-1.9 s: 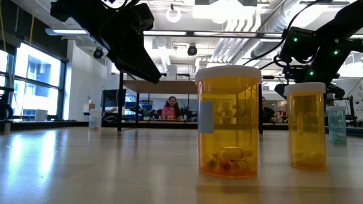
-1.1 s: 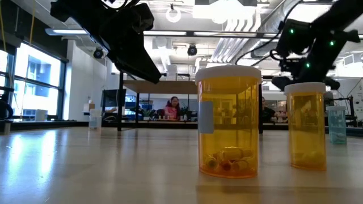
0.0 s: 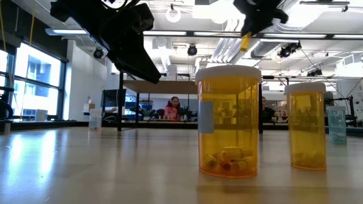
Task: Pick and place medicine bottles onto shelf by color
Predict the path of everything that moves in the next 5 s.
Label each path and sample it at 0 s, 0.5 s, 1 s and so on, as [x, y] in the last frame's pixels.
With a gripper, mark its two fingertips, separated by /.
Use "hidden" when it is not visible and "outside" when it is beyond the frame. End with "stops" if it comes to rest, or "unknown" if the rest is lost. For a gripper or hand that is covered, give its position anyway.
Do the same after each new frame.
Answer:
small amber pill bottle: [246, 41] [216, 51] [203, 66] [202, 71] stops
robot's left gripper: [160, 83]/[162, 80] [160, 83]/[161, 80] [160, 83]/[161, 80] [159, 84]/[161, 81] [158, 85]/[160, 81] [158, 85]/[160, 81] [155, 88]/[156, 85] [148, 87]/[148, 82] [129, 51]/[124, 38] [51, 38]/[22, 11] outside
robot's right gripper: [241, 36]/[246, 37] [211, 47]/[215, 48] [199, 62]/[202, 62] [199, 69]/[202, 71] [198, 71]/[202, 72] [198, 70]/[203, 71] [209, 48]/[213, 51] [220, 56]/[221, 58] [230, 49]/[231, 53] [232, 41]/[231, 47] [232, 42]/[232, 47]

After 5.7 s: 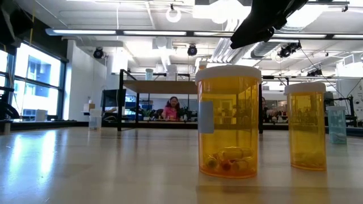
teal pill bottle: hidden hidden hidden hidden hidden hidden hidden [127, 49] [144, 49] [146, 61] [148, 71]
robot's left gripper: [25, 53]/outside [15, 82]/outside outside outside outside outside [52, 87]/[42, 85] [133, 44]/[132, 42] [144, 43]/[147, 42] [149, 61]/[152, 60] [147, 67]/[150, 66]
robot's right gripper: [232, 42]/[232, 48] [233, 43]/[233, 49] [233, 43]/[233, 49] [233, 43]/[233, 49] [233, 43]/[233, 49] [233, 45]/[233, 50] [232, 47]/[232, 53] [232, 48]/[233, 54] [233, 49]/[233, 55] stops

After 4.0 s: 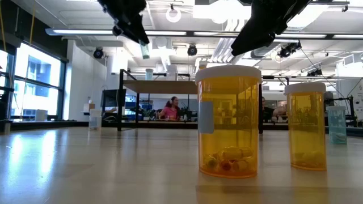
teal pill bottle: [144, 49] [146, 61] [148, 71] stops
robot's left gripper: [144, 43]/[147, 42] [149, 61]/[152, 60] [147, 67]/[150, 66] [148, 69]/[151, 68] [147, 70]/[151, 69] [146, 68]/[151, 66] [141, 45]/[146, 42] [132, 36]/[135, 30] [119, 32]/[122, 23] [119, 23]/[121, 11] [118, 23]/[120, 12]
robot's right gripper: [233, 49]/[233, 55] [233, 49]/[233, 55] [234, 51]/[234, 56] [234, 51]/[234, 56] [234, 51]/[234, 56] [234, 51]/[234, 56] [234, 51]/[234, 56] [238, 51]/[237, 58] [248, 58]/[242, 65] [259, 32]/[239, 52] [254, 8]/[221, 40]

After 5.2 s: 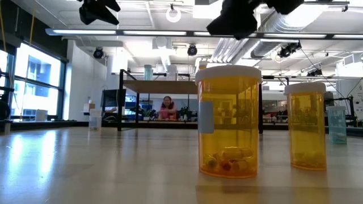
large amber pill bottle: [228, 121] [228, 121] [228, 121] [228, 121] [228, 121] [228, 121] [227, 115] [205, 15] [219, 24] [233, 33] [235, 52]
robot's right gripper: outside/[213, 32] [269, 5]/[211, 48] [257, 51]/[200, 79] [261, 74]/[201, 97] [257, 82]/[207, 99] [252, 84]/[209, 98] [250, 79]/[210, 92] outside/[203, 2] outside [238, 14]/[245, 18] [227, 51]/[235, 54]

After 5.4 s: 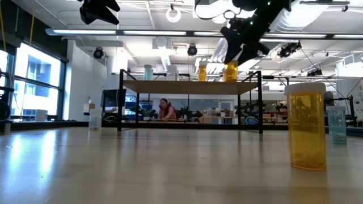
robot's left gripper: [118, 23]/[120, 13] [118, 23]/[120, 12] [118, 23]/[120, 12] [118, 23]/[120, 13] [114, 27]/[115, 17] [101, 38]/[102, 29] [68, 54]/[65, 42] [80, 46]/[81, 39] [78, 65]/[86, 64] [81, 83]/[90, 83] [88, 100]/[98, 100]
robot's right gripper: [226, 64]/[234, 67] [227, 70]/[236, 72] [226, 69]/[236, 71] [224, 65]/[234, 67] [231, 52]/[239, 54] [246, 48]/[251, 50] [247, 44]/[247, 50] [252, 47]/[249, 56] [233, 11]/[229, 24] [229, 1]/[228, 14] [230, 4]/[229, 16]

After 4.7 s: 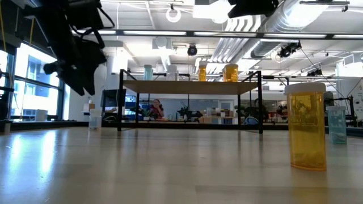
clear white pill bottle: [95, 120] [95, 120] [95, 120] [95, 120] [95, 120] [104, 88] [118, 36] [151, 41] [171, 55] [172, 68] [170, 71]
robot's left gripper: [85, 94]/[94, 94] [88, 104]/[99, 104] [89, 108]/[100, 108] [92, 113]/[102, 114] [96, 114]/[102, 115] [98, 91]/[104, 91] [114, 31]/[120, 28] [152, 36]/[158, 33] [171, 52]/[176, 49] [171, 62]/[177, 60] [169, 66]/[174, 65]

